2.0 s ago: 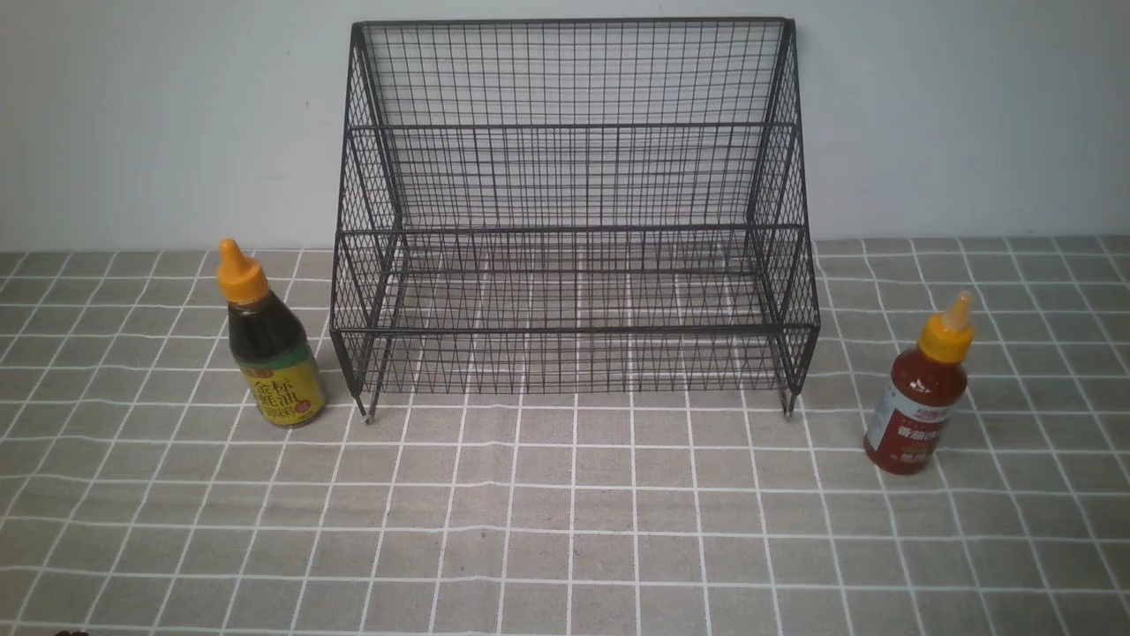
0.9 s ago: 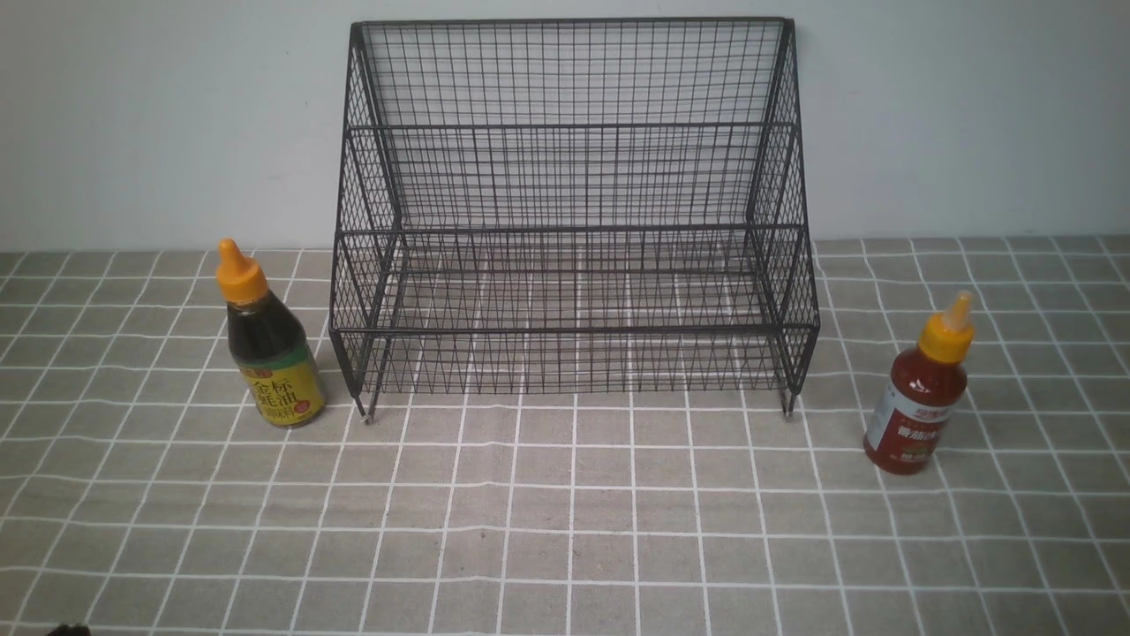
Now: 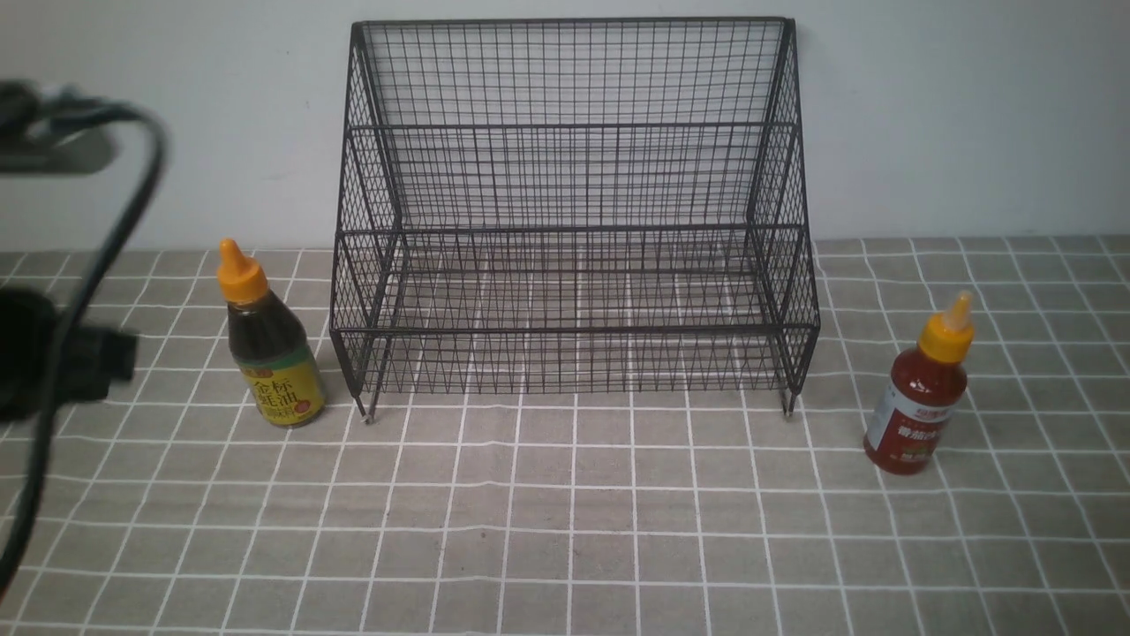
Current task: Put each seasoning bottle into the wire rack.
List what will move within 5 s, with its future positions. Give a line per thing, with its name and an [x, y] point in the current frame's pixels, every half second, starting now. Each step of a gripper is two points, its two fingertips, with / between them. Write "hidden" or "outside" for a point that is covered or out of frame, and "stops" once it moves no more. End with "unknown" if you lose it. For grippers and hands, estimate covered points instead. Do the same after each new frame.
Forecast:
dark sauce bottle with yellow label: [270, 345] [270, 345] [269, 345] [267, 345] [257, 301] [309, 147] [391, 232] [405, 234] [409, 269] [416, 293] [419, 293]
robot's left gripper: [98, 374]/[98, 374] [214, 182]/[214, 182] [174, 227]/[247, 242] [206, 282]/[270, 296] [208, 254]/[249, 262] [276, 43]/[327, 54] [366, 147]/[410, 158] [392, 142]/[433, 153] [387, 189]/[427, 200] [400, 231]/[439, 241] [367, 155]/[426, 168]

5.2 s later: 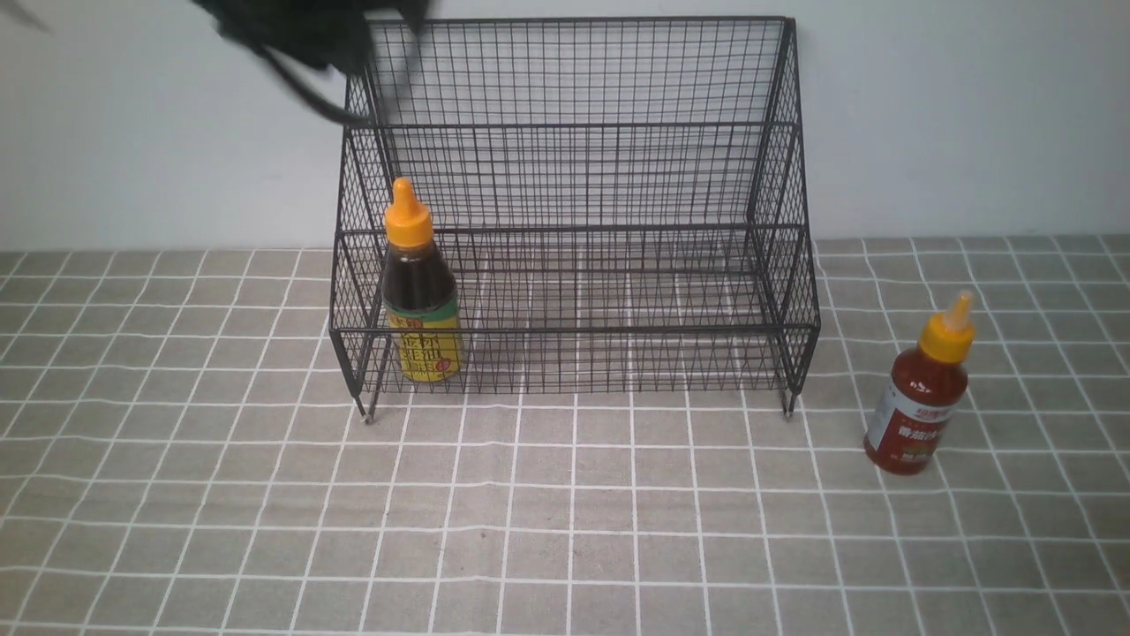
red sauce bottle with orange cap: [920, 394] [920, 394] [920, 394] [920, 394] [920, 394] [931, 360] [881, 238] [814, 219] [768, 285] [742, 295] [742, 295]
robot's left gripper: [338, 60]/[366, 65] outside [8, 564]/[8, 564] outside outside outside outside outside outside outside outside
robot's right gripper: outside outside outside [974, 276]/[1029, 277] [920, 341]/[1006, 334] [913, 360]/[955, 357] [939, 76]/[989, 73] [789, 183]/[833, 177] [758, 264]/[798, 258] [736, 181]/[813, 170] outside

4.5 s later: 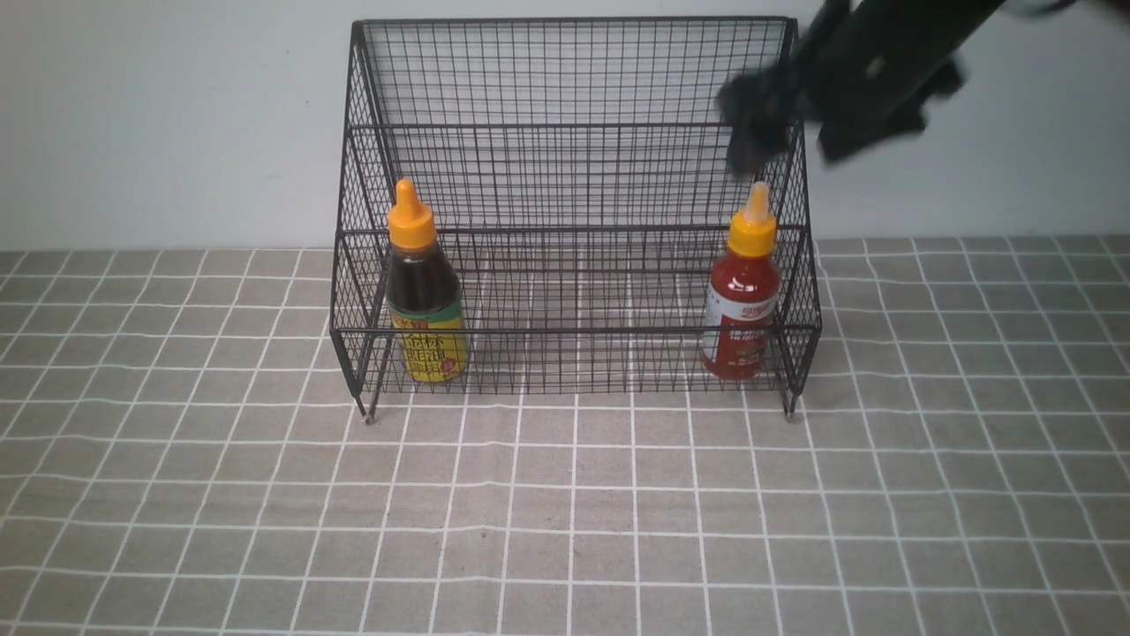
robot's left gripper: outside outside [0, 468]/[0, 468] [1, 468]/[1, 468] outside outside stops
robot's right gripper: [742, 163]/[818, 152] outside outside outside outside outside outside outside outside outside outside

